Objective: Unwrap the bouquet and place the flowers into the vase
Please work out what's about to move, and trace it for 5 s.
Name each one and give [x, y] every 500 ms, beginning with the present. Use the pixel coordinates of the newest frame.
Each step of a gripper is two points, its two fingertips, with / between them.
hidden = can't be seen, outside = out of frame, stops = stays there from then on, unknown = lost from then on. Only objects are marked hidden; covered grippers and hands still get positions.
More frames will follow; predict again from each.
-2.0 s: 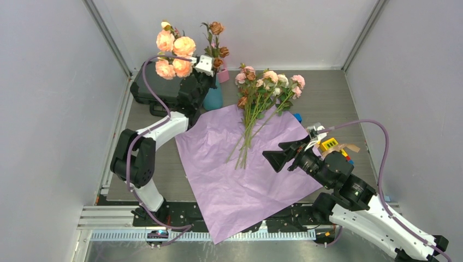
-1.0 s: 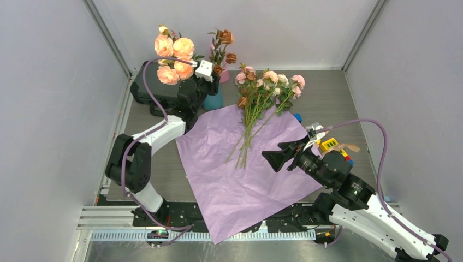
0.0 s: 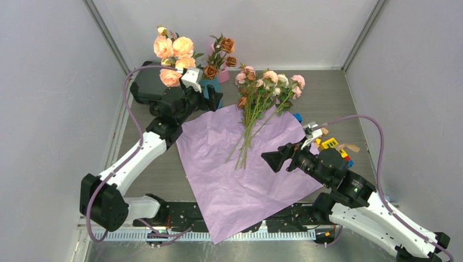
pink rose stem: [273, 110] [273, 110] [273, 110] [273, 110] [273, 110] [273, 108] [282, 104] [296, 95] [299, 91] [281, 98] [239, 114]
robot's left gripper: [204, 87]/[221, 93] [201, 110]/[218, 115] [205, 118]/[221, 123] [206, 120]/[221, 124] [206, 120]/[221, 125] [206, 120]/[221, 125] [206, 121]/[221, 125] [207, 121]/[222, 126] [207, 121]/[222, 126] [214, 125]/[227, 131] [231, 130]/[237, 139]
robot's right gripper: [262, 154]/[277, 147] [261, 144]/[280, 144] [269, 125]/[282, 132] [270, 115]/[278, 122] [268, 112]/[273, 116] [273, 112]/[274, 113] [280, 110]/[280, 111] [286, 102]/[287, 103] [295, 98]/[296, 98] [274, 115]/[275, 116] [236, 142]/[237, 141]

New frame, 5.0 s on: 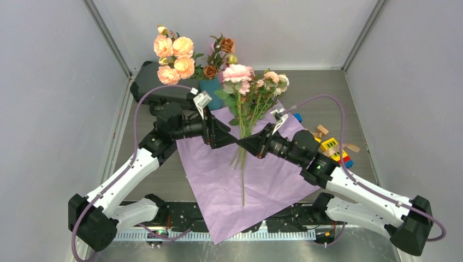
pink rose stem: [239, 114] [229, 117] [227, 117] [221, 114] [203, 91] [182, 59] [185, 43] [194, 39] [195, 37] [195, 39] [198, 44]
robot's left gripper: [230, 130]/[237, 139] [233, 130]/[236, 138] [234, 133]/[235, 134] [233, 134]/[233, 135] [205, 113]/[207, 114] [194, 77]/[196, 78] [197, 55]/[199, 56] [200, 44]/[202, 45] [200, 37]/[202, 38] [198, 38]/[200, 39] [202, 51]/[203, 51]
robot's right gripper: [238, 140]/[239, 140] [226, 146]/[227, 145] [226, 145]/[227, 144] [228, 146]/[232, 142] [242, 141]/[260, 133] [257, 131]/[275, 130] [264, 126]/[280, 128] stops

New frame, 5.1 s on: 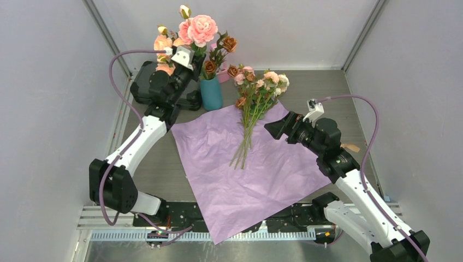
pink rose stem: [199, 46] [204, 50] [205, 53] [207, 57] [209, 67] stops
robot's left gripper: [203, 53]/[204, 53] [205, 59]/[207, 60] [207, 64]/[208, 64] [207, 66]/[209, 67] [206, 71]/[211, 74] [204, 74]/[213, 78] [197, 77]/[212, 82] [188, 85]/[206, 90] [181, 112]/[199, 114] [190, 126]/[206, 129] [191, 127]/[207, 130]
robot's right gripper: [266, 125]/[281, 127] [266, 125]/[280, 128] [266, 126]/[280, 128] [266, 126]/[280, 128] [265, 126]/[279, 128] [265, 127]/[279, 129] [265, 127]/[278, 129] [265, 128]/[279, 131] [270, 132]/[284, 137] [260, 132]/[270, 138] [259, 116]/[263, 120]

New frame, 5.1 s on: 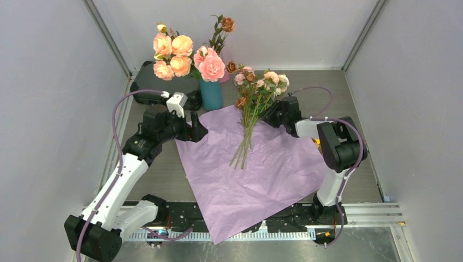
cream white rose stem: [263, 112] [263, 112] [263, 111] [262, 110] [267, 107] [277, 101] [286, 95] [280, 95] [241, 115] [229, 119] [229, 119]
robot's left gripper: [191, 127]/[207, 130] [192, 127]/[208, 131] [193, 128]/[209, 131] [194, 129]/[209, 132] [194, 129]/[210, 132] [195, 129]/[211, 133] [196, 128]/[211, 134] [210, 130]/[222, 136] [242, 134]/[251, 142] [237, 132]/[240, 135] [239, 133]/[240, 134]
robot's right gripper: [259, 115]/[263, 119] [258, 113]/[261, 115] [257, 113]/[260, 115] [257, 112]/[258, 113] [260, 111]/[260, 112] [268, 107]/[269, 108] [278, 104]/[279, 105] [272, 110]/[273, 110] [235, 141]/[236, 140] [231, 143]/[232, 142] [231, 144]/[231, 142]

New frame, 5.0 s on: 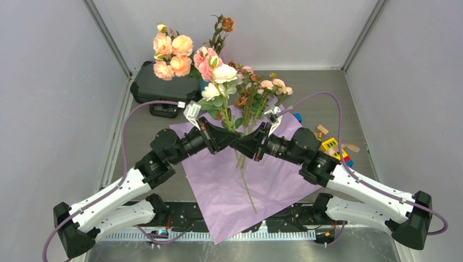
cream white rose stem: [229, 119] [226, 111] [211, 87] [172, 51] [159, 34] [159, 29] [163, 27] [167, 26] [179, 33] [185, 42] [185, 51]
robot's left gripper: [239, 133]/[240, 134] [237, 131]/[238, 132] [219, 108]/[220, 109] [185, 69]/[186, 70] [176, 49]/[177, 50] [175, 37]/[176, 38] [179, 34]/[180, 34] [182, 37]/[183, 37] [192, 45]/[193, 46] [195, 55]/[196, 55] [193, 59]/[198, 61]
robot's right gripper: [230, 144]/[231, 142] [237, 145]/[246, 135] [255, 136]/[275, 128] [272, 126]/[291, 125] [275, 123]/[293, 124] [275, 122]/[291, 123] [275, 123]/[292, 124] [276, 123]/[292, 124] stops

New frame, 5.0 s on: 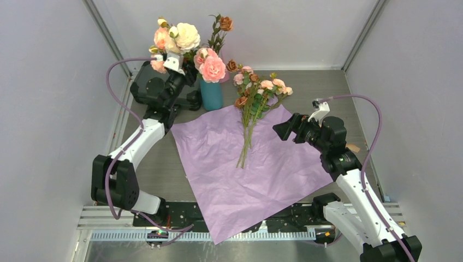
cream white rose stem: [185, 51] [183, 56] [187, 59] [190, 63] [190, 65] [188, 65] stops
robot's left gripper: [194, 59]/[198, 61] [185, 57]/[194, 60] [190, 59]/[192, 60] [195, 65]/[196, 65] [195, 67]/[197, 68] [189, 79]/[201, 82] [177, 86]/[196, 90] [168, 97]/[190, 97] [175, 119]/[196, 123] [178, 122]/[198, 126] [181, 124]/[201, 129]
robot's right gripper: [274, 126]/[290, 126] [274, 127]/[289, 127] [273, 127]/[289, 127] [273, 127]/[288, 127] [273, 128]/[288, 128] [273, 128]/[288, 128] [272, 128]/[287, 129] [275, 129]/[290, 132] [270, 130]/[280, 137] [266, 124]/[272, 131] [265, 112]/[270, 118]

